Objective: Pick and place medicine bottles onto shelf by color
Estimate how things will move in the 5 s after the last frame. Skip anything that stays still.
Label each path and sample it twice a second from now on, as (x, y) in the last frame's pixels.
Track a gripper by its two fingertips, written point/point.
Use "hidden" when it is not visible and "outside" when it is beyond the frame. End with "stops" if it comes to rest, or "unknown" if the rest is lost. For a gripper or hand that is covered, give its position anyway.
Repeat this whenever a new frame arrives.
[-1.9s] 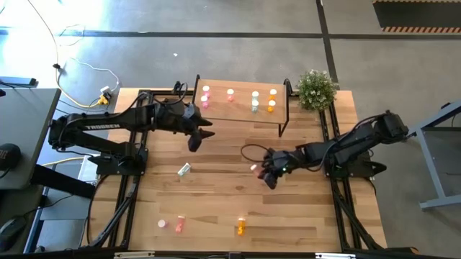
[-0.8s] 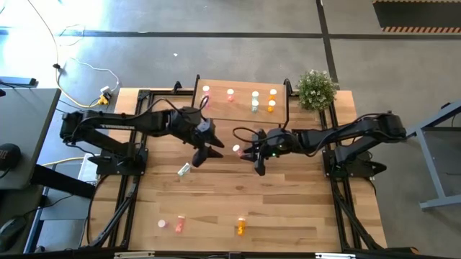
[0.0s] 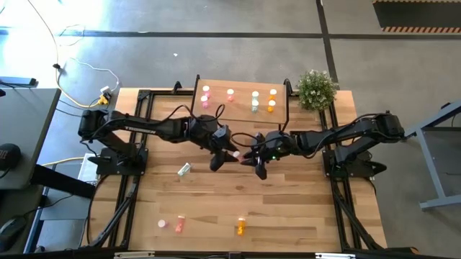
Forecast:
coral pink bottle with white cap: (239, 157) (238, 156) (238, 156) (238, 155) (237, 154) (230, 140) (220, 116) (218, 101) (219, 104) (221, 107) (226, 104)
robot's left gripper: (239, 153)/(238, 161) (241, 152)/(240, 160) (240, 155)/(240, 160) (240, 155)/(240, 159) (240, 154)/(240, 159) (234, 142)/(234, 146) (221, 114)/(222, 119) (218, 99)/(219, 104) (222, 109)/(222, 114) (222, 106)/(223, 111) (226, 101)/(227, 106)
robot's right gripper: (241, 163)/(241, 159) (241, 163)/(241, 160) (241, 163)/(241, 160) (241, 163)/(241, 159) (241, 164)/(242, 156) (241, 150)/(243, 142) (243, 130)/(248, 123) (244, 127)/(249, 121) (243, 113)/(248, 104) (248, 106)/(254, 97) (249, 106)/(254, 97)

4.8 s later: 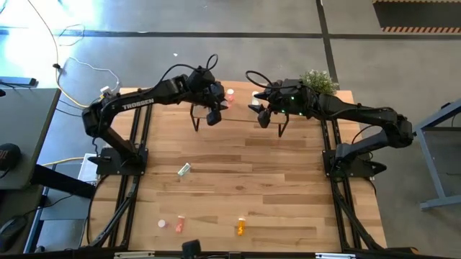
robot's left gripper: (227, 102)/(228, 107) (227, 104)/(228, 109) (229, 103)/(229, 108) (228, 103)/(229, 108) (229, 103)/(229, 108) (229, 100)/(230, 107) (229, 100)/(230, 107) (229, 96)/(230, 103) (223, 93)/(225, 101) (220, 120)/(220, 128) (211, 144)/(210, 152)
robot's right gripper: (249, 105)/(254, 97) (250, 107)/(255, 98) (250, 107)/(255, 98) (250, 107)/(255, 98) (250, 107)/(255, 98) (250, 107)/(255, 98) (250, 107)/(255, 98) (250, 107)/(255, 99) (249, 118)/(254, 111) (249, 151)/(255, 149) (246, 166)/(249, 162)

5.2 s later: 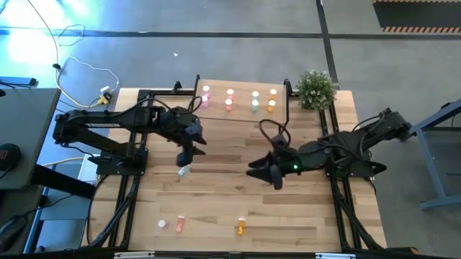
orange bottle with white cap: (241, 227) (241, 227) (241, 227) (241, 227) (241, 227) (241, 227) (243, 227) hidden hidden (238, 168) (257, 145)
robot's left gripper: (206, 145)/(205, 154) (205, 146)/(203, 155) (203, 142)/(201, 151) (197, 134)/(195, 143) (197, 131)/(195, 141) (197, 131)/(195, 141) (197, 131)/(195, 141) (197, 131)/(195, 141) (196, 131)/(194, 141) (193, 130)/(191, 139) (193, 128)/(191, 138)
robot's right gripper: (248, 172)/(249, 166) (245, 203)/(250, 198) (243, 214)/(250, 210) (240, 220)/(249, 219) (237, 222)/(245, 221) (236, 225)/(245, 223) (239, 224)/(245, 223) (235, 220)/(240, 219) (227, 204)/(231, 204) (232, 170)/(235, 170) (252, 141)/(256, 140)

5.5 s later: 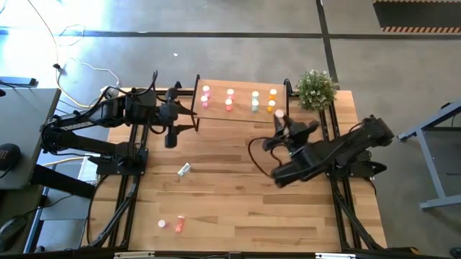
orange bottle with white cap: (279, 118) (303, 104) (309, 106) (296, 119) (285, 117) (275, 119) (271, 121) (270, 122) (270, 119) (270, 115) (270, 114)
robot's left gripper: (197, 115)/(197, 125) (197, 109)/(198, 119) (196, 100)/(198, 110) (194, 93)/(197, 103) (192, 89)/(195, 99) (192, 89)/(195, 99) (192, 89)/(195, 99) (186, 81)/(191, 90) stops
robot's right gripper: (275, 115)/(280, 113) (311, 87)/(317, 86) (308, 101)/(313, 100) (293, 115)/(297, 114) (282, 115)/(286, 113) (272, 116)/(276, 115) (267, 119)/(271, 118) (267, 120)/(271, 119) (267, 116)/(271, 116) (267, 112)/(272, 111) (267, 112)/(272, 111)

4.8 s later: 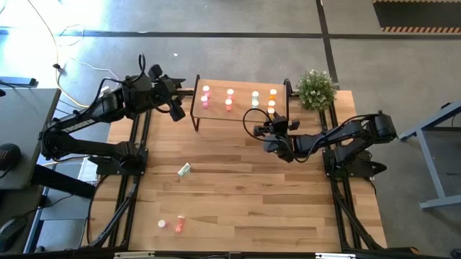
robot's left gripper: (186, 80)/(191, 90) (186, 80)/(191, 89) (186, 80)/(191, 90) (186, 80)/(191, 90) (186, 80)/(191, 90) (188, 84)/(193, 93) (192, 91)/(196, 99) (186, 84)/(192, 92) (184, 79)/(189, 87) stops
robot's right gripper: (267, 112)/(272, 111) (267, 110)/(275, 110) (266, 110)/(276, 109) (265, 109)/(275, 109) (266, 106)/(276, 105) (276, 93)/(287, 92) (287, 72)/(300, 68) (279, 80)/(288, 77) (266, 100)/(276, 100) (265, 108)/(275, 109) (264, 113)/(274, 112)

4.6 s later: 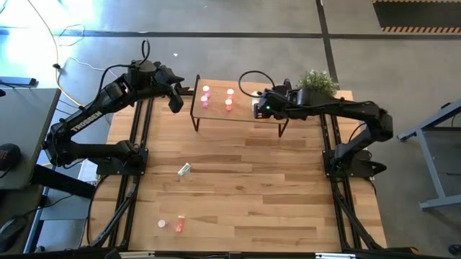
robot's right gripper: (264, 110)/(274, 110) (264, 113)/(274, 113) (266, 113)/(276, 113) (269, 114)/(279, 114) (267, 111)/(277, 111) (266, 99)/(277, 98) (269, 100)/(278, 96) (268, 105)/(277, 100) (268, 107)/(276, 102) (270, 105)/(279, 100) (268, 103)/(277, 98)

